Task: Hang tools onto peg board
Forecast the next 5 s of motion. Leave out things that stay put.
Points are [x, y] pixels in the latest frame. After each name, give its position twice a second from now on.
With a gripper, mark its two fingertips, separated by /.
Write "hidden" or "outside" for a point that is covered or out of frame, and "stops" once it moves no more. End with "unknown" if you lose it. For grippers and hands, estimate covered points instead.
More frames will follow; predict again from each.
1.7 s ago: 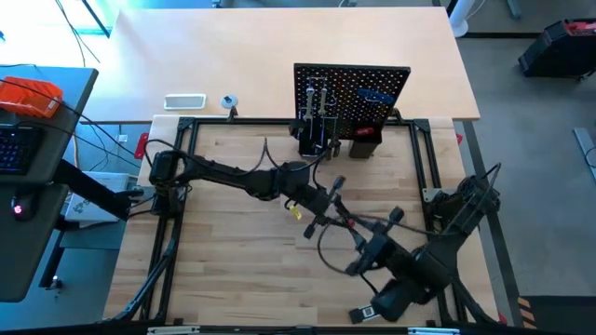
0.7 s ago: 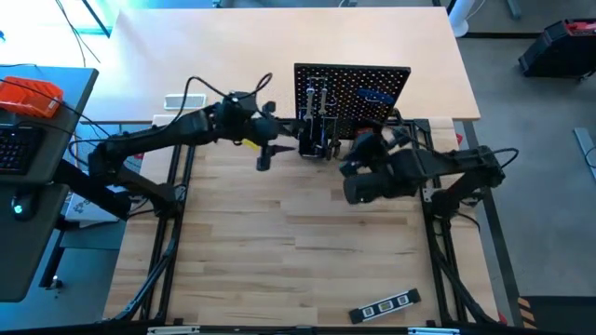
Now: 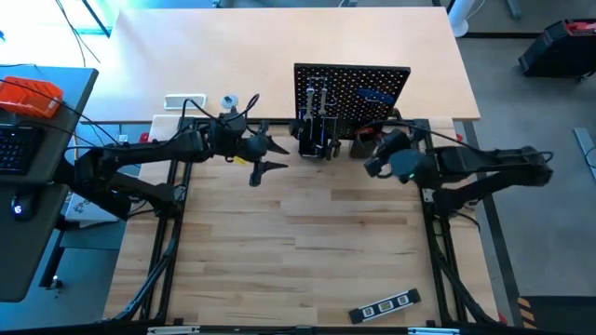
black and silver spirit level: [385, 306] [385, 306] [385, 306] [385, 306] [385, 306] [385, 306] [385, 306] [385, 306] [381, 302] [375, 294] [369, 286]
robot's left gripper: [289, 154]/[288, 165] [291, 156]/[289, 167] [291, 161]/[289, 173] [291, 168]/[288, 179] [291, 189]/[287, 200] [298, 223]/[292, 234] [308, 244]/[302, 254] [311, 246]/[306, 255] [312, 246]/[307, 255] [311, 250]/[305, 260] [315, 243]/[310, 253]
robot's right gripper: [373, 135]/[376, 133] [371, 131]/[373, 129] [361, 131]/[363, 129] [357, 135]/[362, 131] [360, 157]/[366, 150] [364, 236]/[365, 226] [380, 289]/[380, 277] [383, 308]/[383, 295] [380, 317]/[380, 300] [384, 314]/[382, 298] [369, 296]/[369, 293]

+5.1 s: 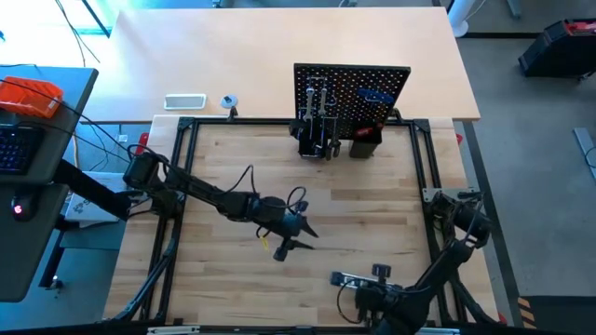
black and silver spirit level: [368, 285] [365, 284] [364, 284] [363, 284] [359, 281] [352, 269] [346, 240] [341, 214] [335, 200] [326, 187] [324, 188]
robot's left gripper: [318, 239]/[314, 250] [316, 232]/[313, 241] [311, 243]/[306, 252] [309, 247]/[304, 256] [309, 245]/[304, 254] [307, 226]/[303, 236] [303, 193]/[300, 203] [309, 186]/[308, 195] [310, 178]/[310, 190] [311, 176]/[311, 190] [312, 177]/[311, 181]
robot's right gripper: [364, 291]/[364, 290] [360, 289]/[361, 284] [364, 292]/[368, 277] [364, 292]/[368, 278] [361, 290]/[364, 280] [353, 277]/[357, 267] [347, 243]/[352, 234] [341, 217]/[347, 208] [336, 205]/[343, 197] [325, 193]/[333, 185] [323, 193]/[330, 185]

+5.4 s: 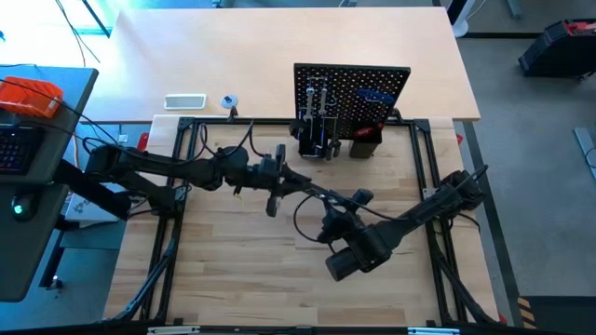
black and silver spirit level: [325, 194] [333, 173] [342, 153] [350, 132] [352, 134] stops
robot's left gripper: [311, 182]/[311, 186] [313, 171]/[313, 175] [333, 151]/[333, 155] [351, 128]/[350, 131] [355, 133]/[354, 136] [356, 133]/[356, 137] [358, 136]/[358, 140] [358, 131]/[359, 139] stops
robot's right gripper: [325, 198]/[331, 190] [345, 218]/[351, 211] [360, 242]/[365, 235] [356, 254]/[362, 247] [353, 253]/[358, 247] [350, 253]/[356, 247] [347, 255]/[352, 248] [347, 255]/[352, 248] [345, 253]/[351, 246] [350, 232]/[356, 226] [358, 213]/[365, 207]

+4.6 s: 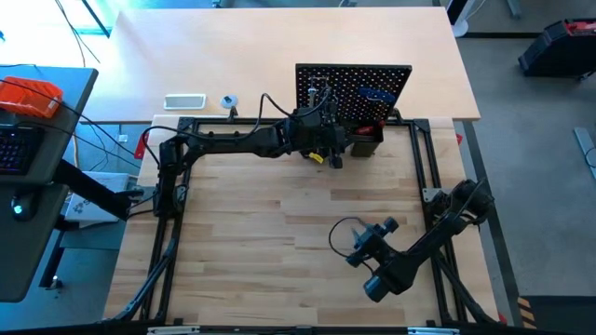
black and silver spirit level: [354, 137] [354, 137] [354, 137] [354, 137] [354, 137] [354, 137] [356, 143] [354, 159] [351, 180] stops
robot's left gripper: [359, 126]/[360, 137] [360, 127]/[361, 138] [346, 122]/[346, 134] [289, 116]/[289, 129] [260, 134]/[259, 146] [258, 153]/[257, 164] [263, 164]/[261, 174] [265, 165]/[263, 176] [269, 177]/[266, 187] [275, 194]/[273, 204] [278, 196]/[275, 205]
robot's right gripper: [352, 227]/[358, 221] [357, 211]/[365, 205] [345, 197]/[353, 191] [332, 178]/[340, 172] [333, 152]/[339, 143] [344, 138]/[347, 128] [343, 147]/[345, 136] [342, 155]/[344, 140] [349, 189]/[350, 176] [338, 196]/[340, 184] [330, 186]/[334, 175]

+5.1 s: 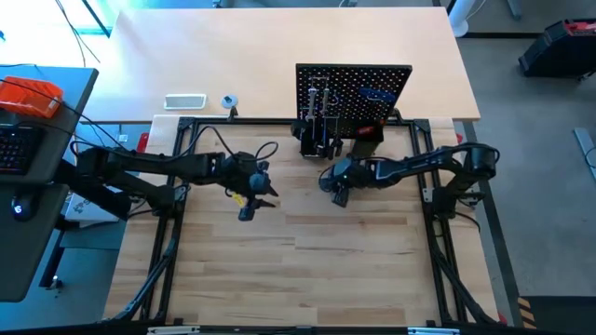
black and silver spirit level: [350, 184] [347, 190] [349, 196] [350, 201] [351, 202] [351, 194] [352, 167] [351, 158] [339, 172] [328, 178] [323, 180]
robot's left gripper: [278, 197]/[275, 206] [278, 198]/[275, 208] [278, 200]/[275, 209] [277, 200]/[275, 209] [279, 199]/[276, 208] [280, 199]/[277, 208] [287, 195]/[284, 205] [316, 175]/[315, 187] [325, 171]/[325, 186] [329, 177]/[327, 192] [327, 192]/[326, 195]
robot's right gripper: [330, 187]/[333, 176] [328, 197]/[331, 188] [327, 205]/[329, 195] [325, 206]/[327, 195] [329, 206]/[330, 201] [322, 206]/[322, 204] [336, 151]/[338, 149] [341, 155]/[342, 152] [326, 172]/[326, 168] [311, 179]/[311, 175] [305, 177]/[306, 172]

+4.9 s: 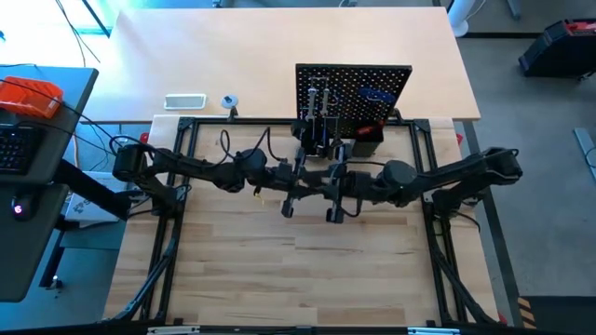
black and silver spirit level: [323, 180] [323, 180] [322, 180] [345, 157] [357, 138] [365, 130] [366, 130] [364, 130] [364, 133] stops
robot's left gripper: [328, 190]/[327, 193] [319, 195]/[318, 197] [319, 191]/[318, 195] [311, 174]/[309, 190] [292, 173]/[290, 189] [291, 182]/[288, 198] [294, 185]/[289, 200] [294, 192]/[289, 207] [294, 198]/[288, 214] stops
robot's right gripper: [305, 178]/[306, 175] [312, 177]/[314, 168] [313, 175]/[314, 171] [324, 159]/[325, 155] [347, 135]/[348, 132] [355, 126]/[356, 123] [357, 123]/[358, 120] [357, 120]/[358, 117] [352, 122]/[353, 119] [352, 126]/[353, 123] [353, 130]/[354, 125]

